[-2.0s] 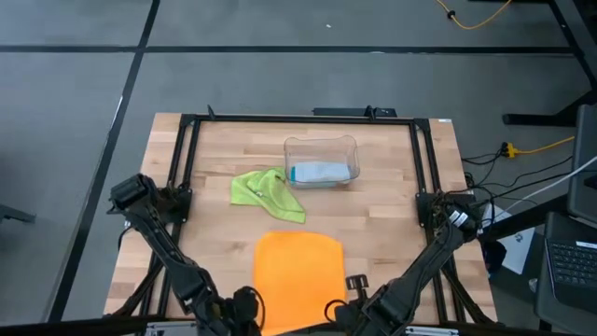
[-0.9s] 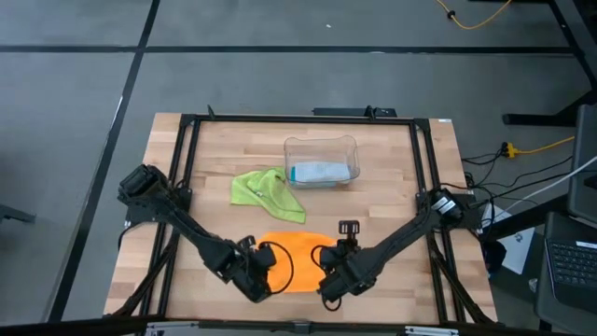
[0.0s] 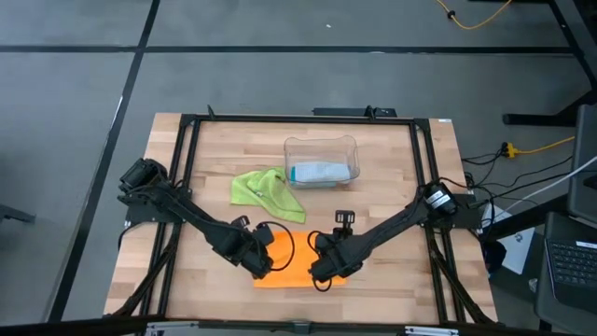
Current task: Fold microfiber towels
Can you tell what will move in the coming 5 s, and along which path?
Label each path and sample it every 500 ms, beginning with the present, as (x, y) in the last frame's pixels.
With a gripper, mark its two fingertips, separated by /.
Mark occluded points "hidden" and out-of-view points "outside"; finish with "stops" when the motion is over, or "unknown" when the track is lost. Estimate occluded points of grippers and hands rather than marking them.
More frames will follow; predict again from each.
orange microfiber towel: (298, 259) (298, 256) (298, 256) (298, 256) (298, 256) (298, 256) (298, 256) (298, 254) (297, 249) stops
robot's left gripper: (261, 246)/(261, 246) (257, 235)/(259, 240) (251, 227)/(255, 233) (262, 239)/(267, 246) (270, 239)/(275, 246) (270, 240)/(274, 248) (270, 240)/(274, 248) (270, 240)/(274, 248) (270, 240)/(274, 248) (270, 240)/(273, 247) (241, 227)/(247, 234)
robot's right gripper: (340, 233)/(340, 233) (340, 235)/(340, 231) (347, 232)/(347, 229) (351, 258)/(351, 254) (325, 288)/(326, 283) (318, 286)/(319, 281) (316, 277)/(318, 273) (326, 264)/(328, 261) (325, 237)/(326, 234) (308, 234)/(308, 230) (274, 283)/(273, 279)

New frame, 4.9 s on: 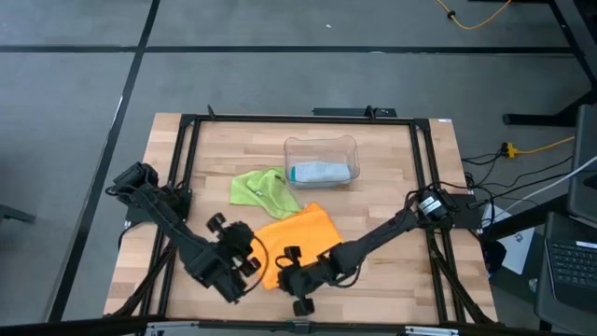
orange microfiber towel: (295, 245) (299, 243) (310, 241) (328, 242) (337, 245) stops
robot's left gripper: (248, 230)/(253, 237) (238, 225)/(244, 231) (238, 224)/(244, 230) (240, 223)/(246, 229) (249, 222)/(255, 228) (316, 269)/(316, 278) (327, 281)/(326, 293) (320, 287)/(317, 301) (316, 279)/(310, 292) stops
robot's right gripper: (278, 286)/(277, 282) (277, 278)/(277, 274) (315, 277)/(314, 273) (355, 274)/(354, 270) (365, 275)/(366, 271) (378, 292)/(379, 288) (379, 297)/(381, 286) (370, 296)/(373, 281) (365, 289)/(368, 274) (361, 298)/(361, 283) (362, 294)/(362, 281)

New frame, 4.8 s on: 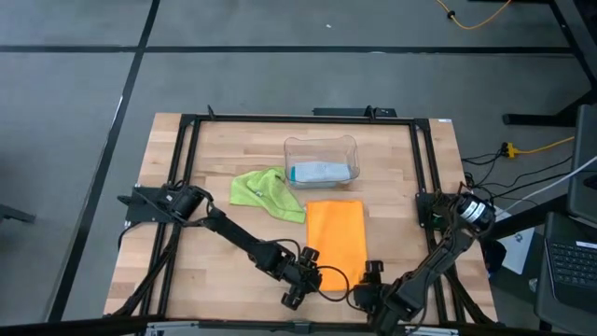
orange microfiber towel: (337, 245) (337, 245) (337, 245) (337, 246) (337, 238) (337, 231) stops
robot's left gripper: (314, 277)/(309, 289) (314, 277)/(311, 286) (314, 277)/(314, 277) (320, 277)/(320, 277) (318, 249)/(318, 249) (320, 229)/(320, 229) (316, 212)/(317, 218) (305, 209)/(306, 218) (298, 223)/(299, 232) (285, 212)/(286, 221) (279, 209)/(281, 217)
robot's right gripper: (362, 297)/(362, 283) (362, 288)/(363, 280) (359, 283)/(359, 283) (355, 278)/(355, 278) (353, 251)/(353, 250) (357, 227)/(357, 227) (357, 222)/(360, 216) (364, 224)/(368, 218) (370, 239)/(373, 233) (356, 256)/(355, 248) (375, 223)/(375, 215)

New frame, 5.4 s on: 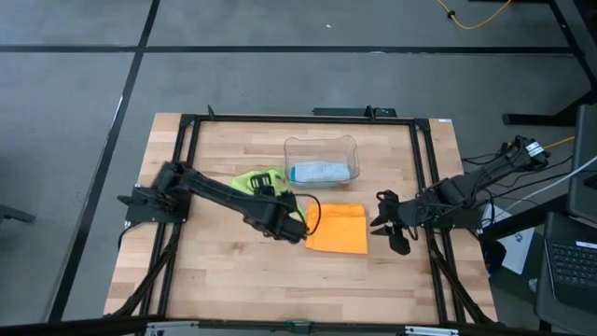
robot's left gripper: (267, 192)/(269, 201) (298, 203)/(298, 212) (310, 213)/(310, 221) (315, 207)/(317, 215) (315, 213)/(316, 220) (317, 218)/(320, 224) (319, 209)/(322, 215) (315, 210)/(320, 221) (313, 213)/(318, 225) (315, 216)/(319, 224) (316, 218)/(318, 222)
robot's right gripper: (371, 234)/(371, 227) (373, 233)/(372, 225) (372, 233)/(371, 226) (369, 225)/(369, 217) (370, 219)/(373, 209) (368, 218)/(373, 205) (369, 218)/(373, 205) (370, 217)/(375, 205) (371, 217)/(376, 204) (372, 222)/(377, 211) (367, 224)/(373, 213)

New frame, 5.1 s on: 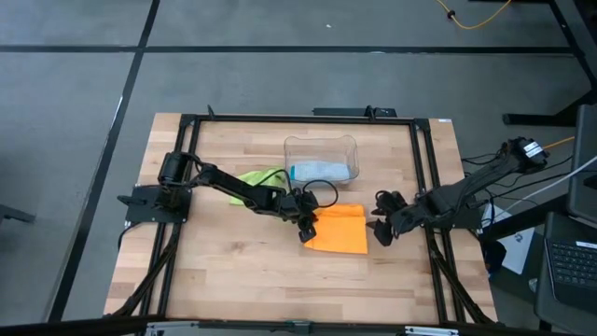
orange microfiber towel: (336, 229) (336, 229) (336, 229) (336, 228) (337, 222) (337, 216) (337, 210) stops
robot's left gripper: (316, 218)/(317, 221) (317, 220)/(317, 220) (317, 219)/(317, 219) (317, 217)/(317, 217) (323, 214)/(323, 214) (320, 206)/(320, 206) (321, 196)/(321, 196) (314, 192)/(314, 192) stops
robot's right gripper: (367, 225)/(372, 214) (361, 224)/(368, 214) (361, 222)/(365, 215) (360, 220)/(360, 219) (353, 215)/(354, 215) (358, 201)/(358, 201) (358, 195)/(358, 195) (362, 190)/(362, 190) stops

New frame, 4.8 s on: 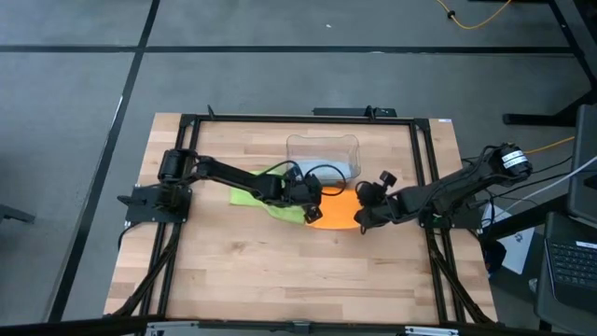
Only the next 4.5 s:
robot's left gripper: (314, 192)/(316, 196) (314, 201)/(316, 206) (314, 213)/(315, 217) (316, 210)/(317, 219) (319, 209)/(321, 221) (320, 220)/(319, 233) (318, 218)/(317, 230) (316, 217)/(315, 229) (314, 215)/(314, 225) (314, 221)/(314, 221)
robot's right gripper: (360, 193)/(363, 188) (360, 209)/(363, 204) (356, 217)/(358, 212) (353, 220)/(356, 210) (352, 223)/(356, 209) (359, 233)/(359, 218) (357, 236)/(354, 221) (360, 232)/(357, 218) (359, 229)/(357, 217) (358, 224)/(358, 223)

